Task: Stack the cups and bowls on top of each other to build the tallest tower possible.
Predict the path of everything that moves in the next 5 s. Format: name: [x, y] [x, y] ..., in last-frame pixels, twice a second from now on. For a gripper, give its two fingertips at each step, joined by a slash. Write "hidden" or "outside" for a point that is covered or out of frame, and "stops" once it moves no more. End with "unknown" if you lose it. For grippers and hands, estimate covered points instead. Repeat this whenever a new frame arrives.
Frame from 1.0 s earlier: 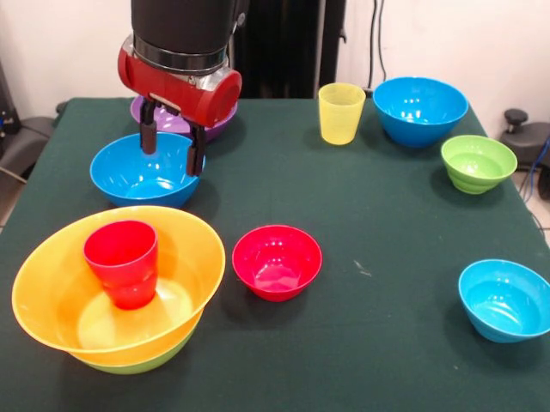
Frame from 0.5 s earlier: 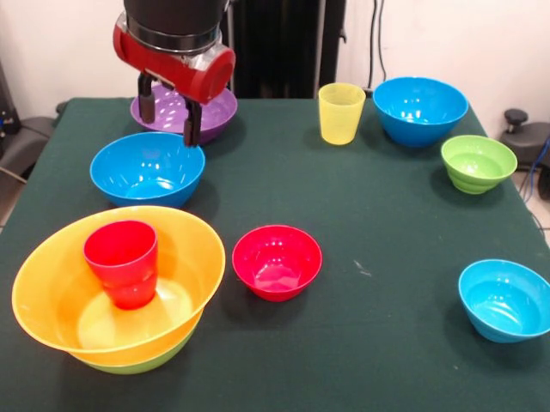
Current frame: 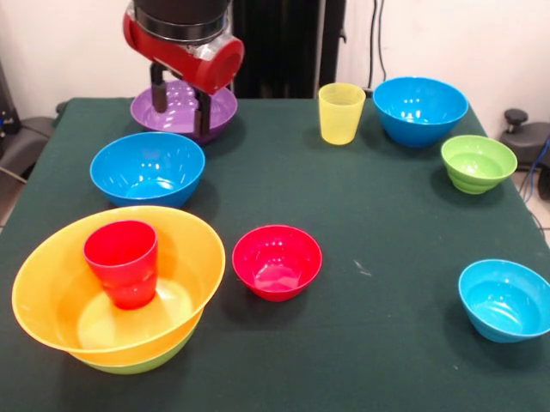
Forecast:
gripper: [194, 134]/[164, 115] [229, 155]/[204, 135] [242, 202]/[221, 181] [225, 226]/[205, 204] [210, 196]/[188, 176] [217, 149]/[192, 129] [230, 145]/[203, 127] [225, 162]/[198, 144] [205, 176]/[178, 159] [188, 177]/[162, 159] [207, 189]/[182, 173]

